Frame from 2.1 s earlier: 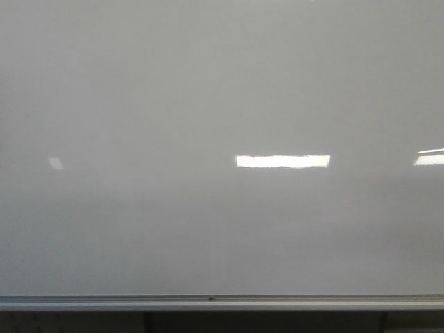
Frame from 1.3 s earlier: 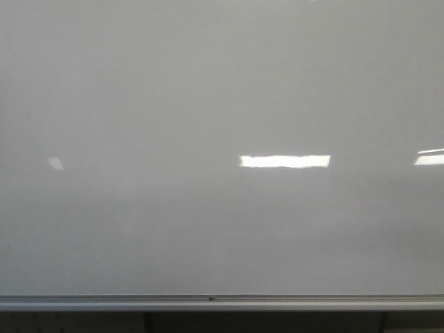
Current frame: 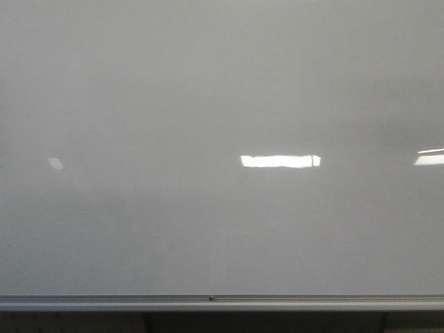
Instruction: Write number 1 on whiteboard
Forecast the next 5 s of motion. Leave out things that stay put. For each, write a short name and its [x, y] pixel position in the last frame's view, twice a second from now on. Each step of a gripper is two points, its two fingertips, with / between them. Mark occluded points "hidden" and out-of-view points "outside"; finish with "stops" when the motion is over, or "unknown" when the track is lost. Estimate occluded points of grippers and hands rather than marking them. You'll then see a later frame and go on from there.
black whiteboard marker wrapped with tape: hidden hidden hidden hidden hidden hidden hidden [52, 112] [85, 96] [127, 76] [136, 70]
left gripper: outside outside outside outside outside outside outside [43, 158]/[50, 144] [74, 154]/[84, 136] [112, 148]/[127, 127] [121, 146]/[136, 124]
right gripper: outside outside outside outside outside outside outside outside outside [244, 10]/[232, 0] [220, 10]/[214, 0]

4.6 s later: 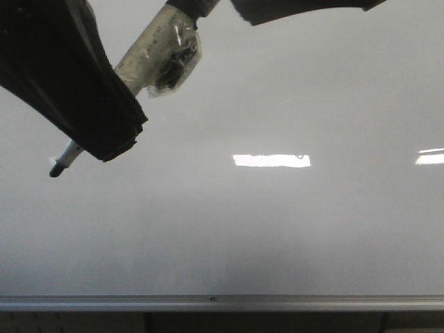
black whiteboard marker wrapped with tape: [137, 71] [136, 70] [141, 66] [160, 56] [334, 17] [423, 2] [429, 19] [386, 30] [326, 29] [321, 33] [321, 38]
left gripper: [121, 147]/[136, 125] [121, 146]/[136, 124] [126, 141]/[142, 117] [140, 132]/[159, 103] [124, 109]/[141, 83] outside outside outside outside outside outside
right gripper: [244, 10]/[232, 0] [214, 11]/[208, 0] [199, 10]/[197, 0] [210, 6]/[209, 0] outside outside outside outside [349, 0]/[346, 0] [336, 3]/[332, 0] [335, 7]/[330, 2]

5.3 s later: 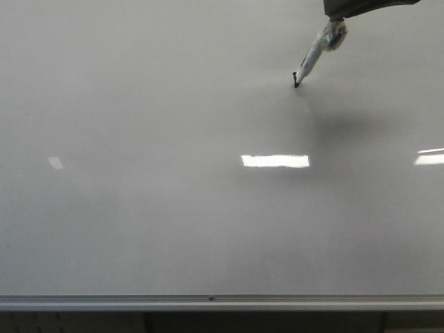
black whiteboard marker wrapped with tape: [322, 43] [326, 77] [328, 103] [298, 46] [278, 0] [242, 0] [230, 0] [175, 13] [96, 33] [18, 52] hidden
left gripper: outside outside outside outside outside [198, 22]/[160, 56] [268, 4]/[214, 40] [212, 25]/[182, 46] [118, 61]/[104, 65] [24, 98]/[27, 85] outside
right gripper: [333, 12]/[329, 5] [334, 47]/[330, 39] [332, 72]/[327, 63] outside outside outside outside outside outside outside outside

